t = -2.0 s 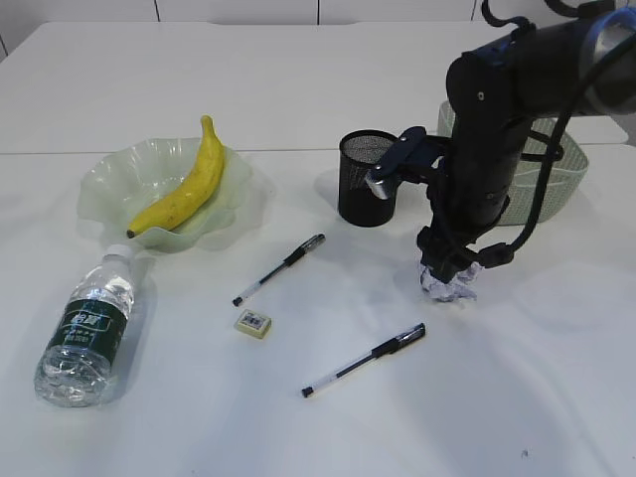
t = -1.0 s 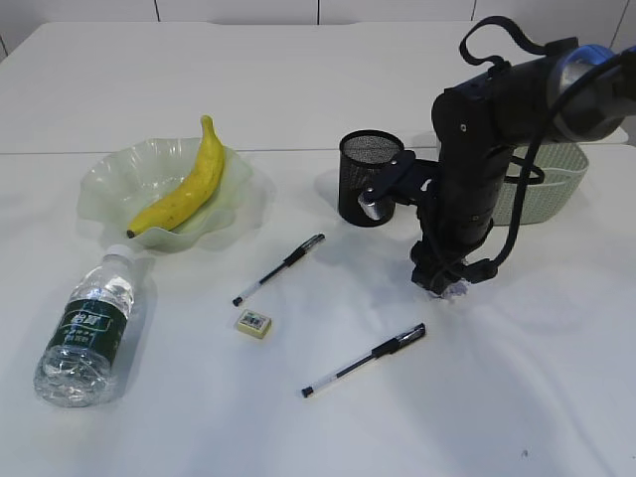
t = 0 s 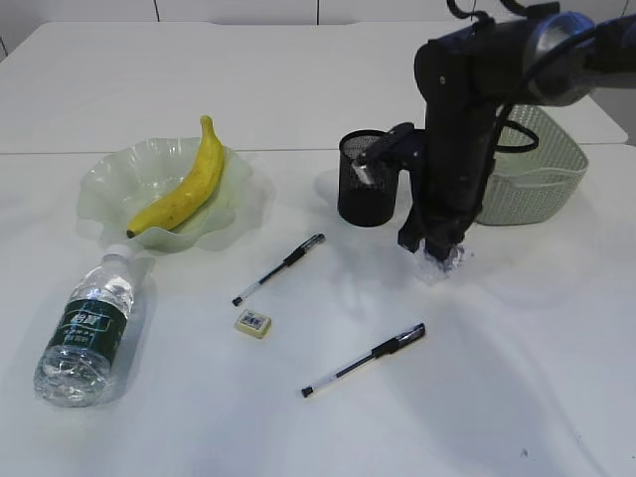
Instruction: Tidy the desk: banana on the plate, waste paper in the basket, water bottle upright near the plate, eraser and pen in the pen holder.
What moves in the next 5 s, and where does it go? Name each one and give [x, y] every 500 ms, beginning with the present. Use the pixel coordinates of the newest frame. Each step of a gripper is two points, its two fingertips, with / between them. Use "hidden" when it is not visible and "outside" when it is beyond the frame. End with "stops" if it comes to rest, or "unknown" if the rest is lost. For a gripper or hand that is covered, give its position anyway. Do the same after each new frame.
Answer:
crumpled waste paper: [439, 259] [424, 201] [430, 162] [464, 115] [512, 92] [516, 111] [505, 135] [494, 172] stops
robot's right gripper: [441, 254]/[444, 251] [418, 199]/[421, 197] [420, 161]/[423, 158] [465, 104]/[469, 103] [519, 75]/[524, 74] [508, 111]/[512, 110] [497, 117]/[523, 113] [506, 119]/[535, 116] [524, 52]/[556, 51] [539, 34]/[573, 35] [526, 28]/[559, 31]

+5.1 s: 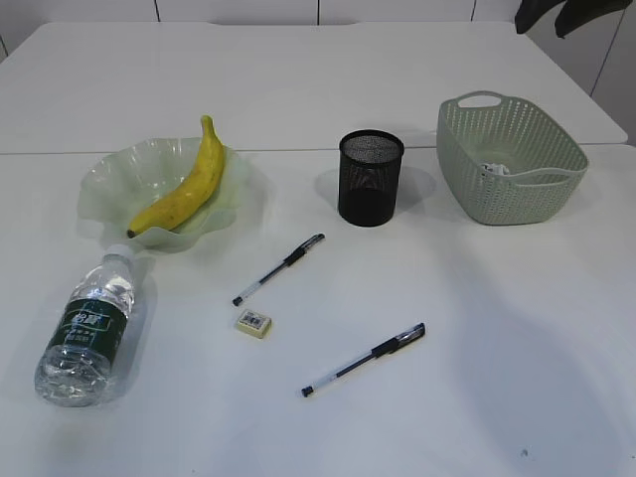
robot's left gripper: outside outside outside outside outside outside/[10, 147] [8, 201]/[59, 198] [61, 220]/[109, 220] [65, 242]/[119, 243] [74, 270]/[126, 271] [83, 287]/[133, 288]
robot's right gripper: [526, 26]/[559, 30] outside outside outside outside outside outside stops

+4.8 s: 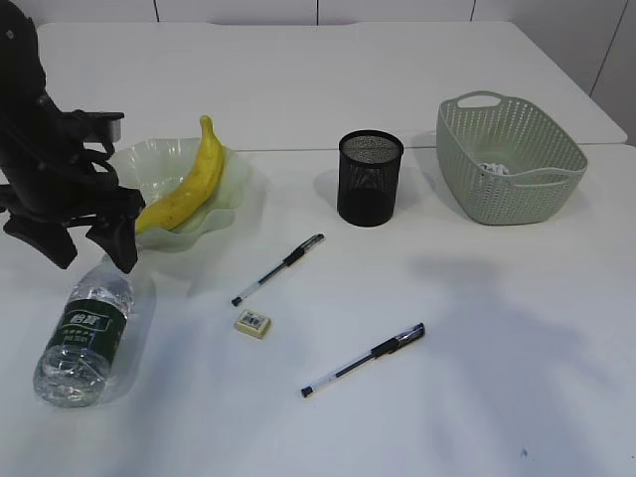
robot's left gripper: [78, 271]/[130, 272] [84, 294]/[134, 295] [87, 309]/[136, 311] [90, 306]/[138, 308] [88, 305]/[142, 307] [90, 313]/[141, 315] [92, 313]/[141, 314] [99, 310]/[134, 312] [100, 308]/[135, 309] [99, 308]/[134, 310] [91, 315]/[126, 318]

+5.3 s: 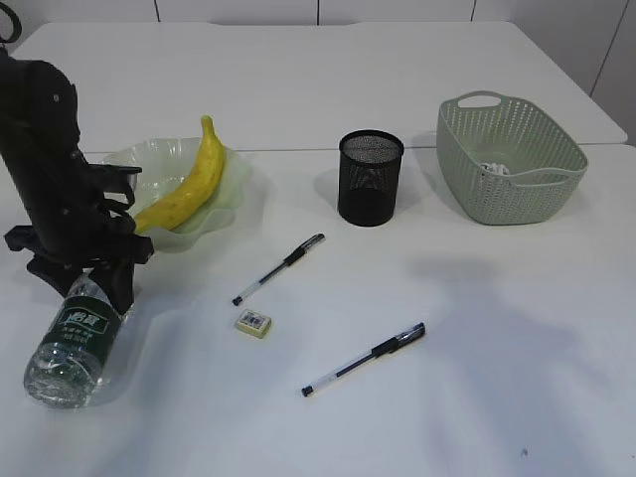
water bottle with green label: [84, 325] [78, 303] [73, 294] [51, 287] [36, 277] [39, 259] [39, 243] [37, 225] [39, 209] [25, 166] [2, 169]
robot's left gripper: [91, 311]/[125, 314] [86, 271]/[121, 273] [78, 279]/[114, 280] [59, 247]/[97, 248] [33, 248]/[73, 249] [32, 236]/[71, 236] [22, 211]/[62, 211] [21, 196]/[60, 202] [21, 189]/[60, 192] outside/[30, 135] outside

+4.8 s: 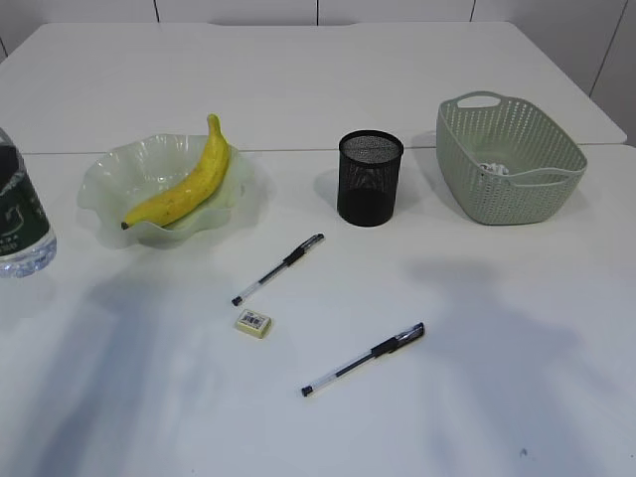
water bottle with green label: [3, 179] [2, 158] [27, 231] [32, 243] [36, 234] [36, 230] [34, 229] [34, 227] [35, 223] [31, 218] [27, 212]
robot's left gripper: outside/[4, 160] outside [6, 209]/[46, 214] [17, 224]/[55, 229] [22, 220]/[60, 223] [18, 217]/[55, 220] [14, 217]/[51, 220] [14, 218]/[51, 220] [15, 212]/[52, 214] [3, 208]/[41, 208] [10, 196]/[47, 197]

